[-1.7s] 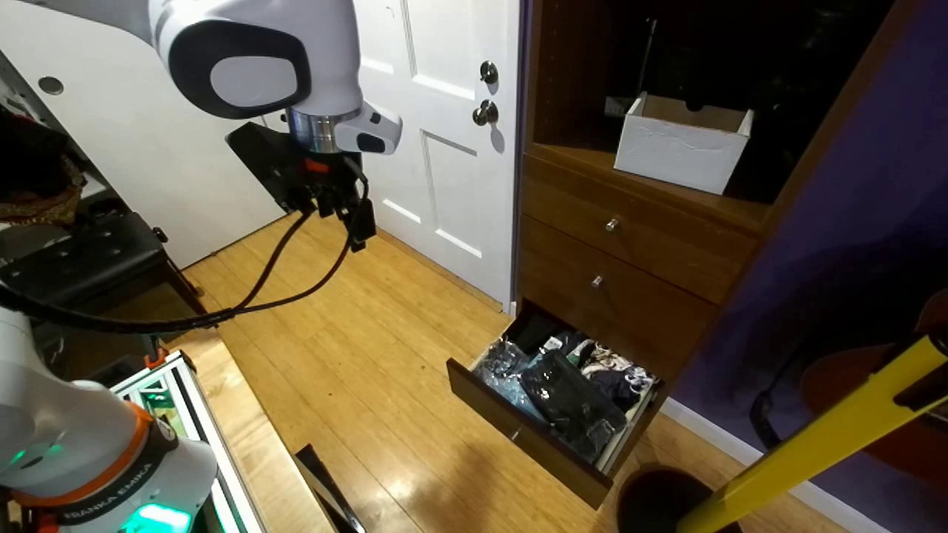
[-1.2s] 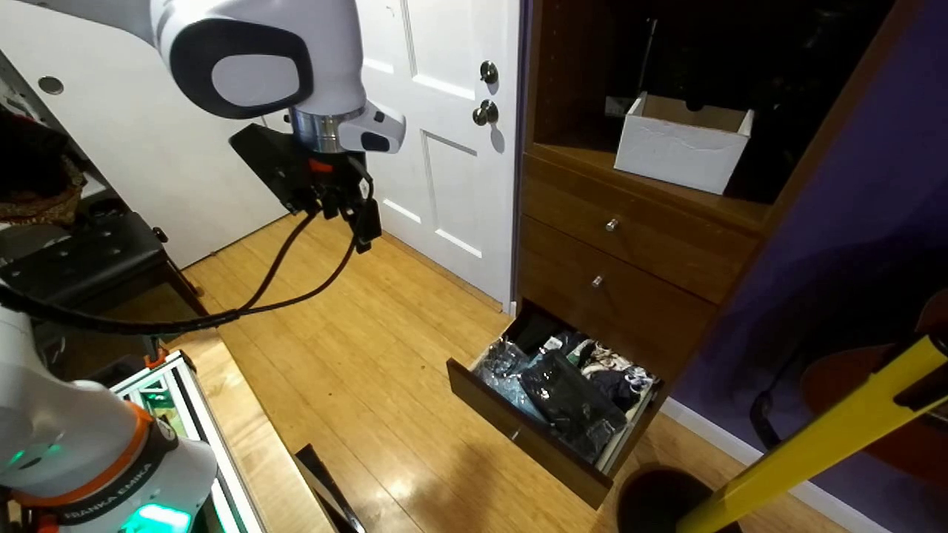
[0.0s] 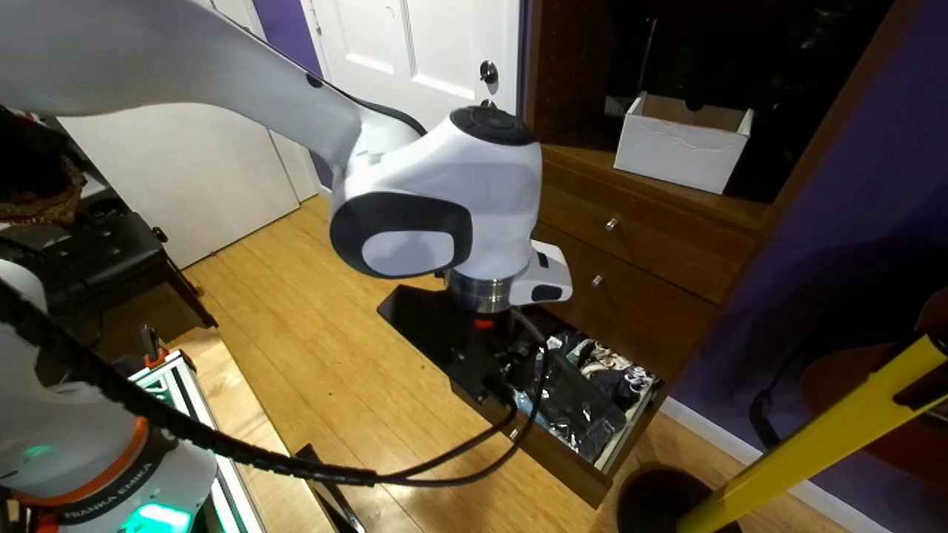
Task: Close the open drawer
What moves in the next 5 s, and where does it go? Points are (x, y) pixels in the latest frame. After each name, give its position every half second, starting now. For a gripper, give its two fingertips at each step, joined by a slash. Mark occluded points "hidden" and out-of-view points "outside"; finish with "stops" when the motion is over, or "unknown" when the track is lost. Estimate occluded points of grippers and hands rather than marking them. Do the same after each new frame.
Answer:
brown wooden drawer with clothes: (551, 403) (551, 403) (551, 403) (551, 403) (551, 403) (551, 403) (554, 398) (564, 385) (574, 370) (582, 358) (585, 352)
gripper: (503, 390)/(457, 352) (516, 435)/(473, 392) (521, 436)/(477, 392) (523, 452)/(480, 409) (512, 471)/(492, 451) (512, 452)/(512, 452) (525, 434)/(524, 434) (539, 413)/(538, 412) (555, 384)/(555, 384) (565, 366)/(565, 366) (574, 355)/(573, 355)

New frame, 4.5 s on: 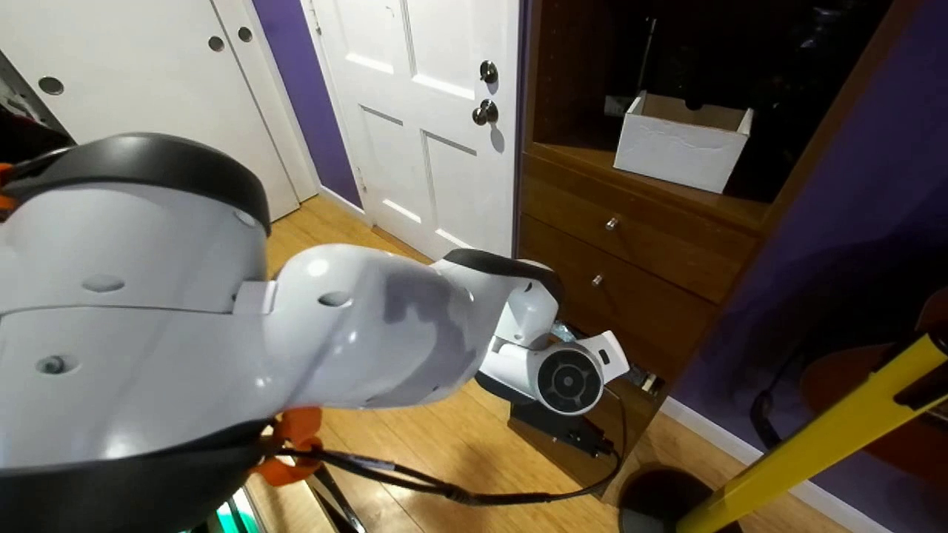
gripper: (565, 367)/(565, 367) (573, 355)/(573, 355) (576, 359)/(575, 359) (582, 352)/(581, 352) (581, 353)/(581, 353) (581, 353)/(581, 353) (583, 347)/(583, 347) (583, 347)/(583, 347) (608, 359)/(592, 353) (627, 403)/(588, 383) (564, 420)/(529, 394)

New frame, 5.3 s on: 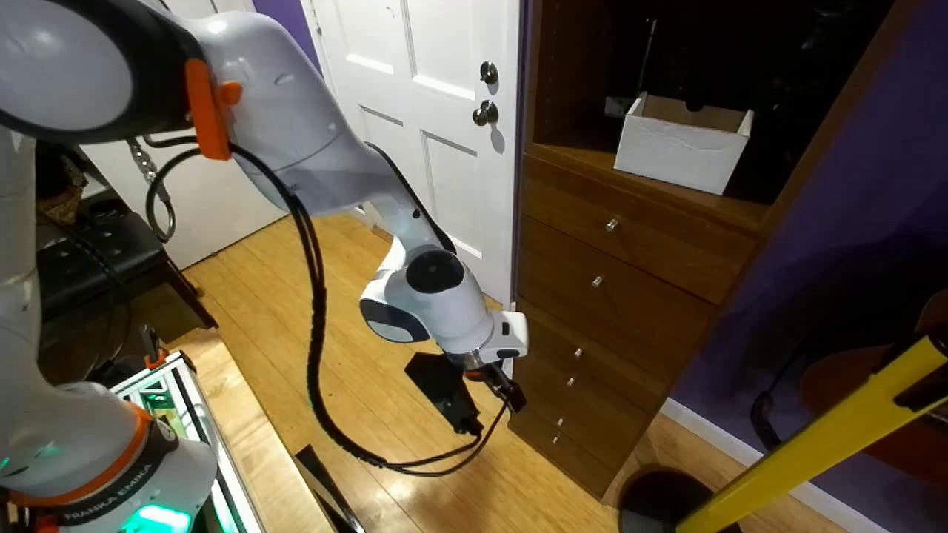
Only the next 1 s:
gripper: (513, 405)/(481, 377) (474, 354)/(444, 324) (467, 317)/(435, 287)

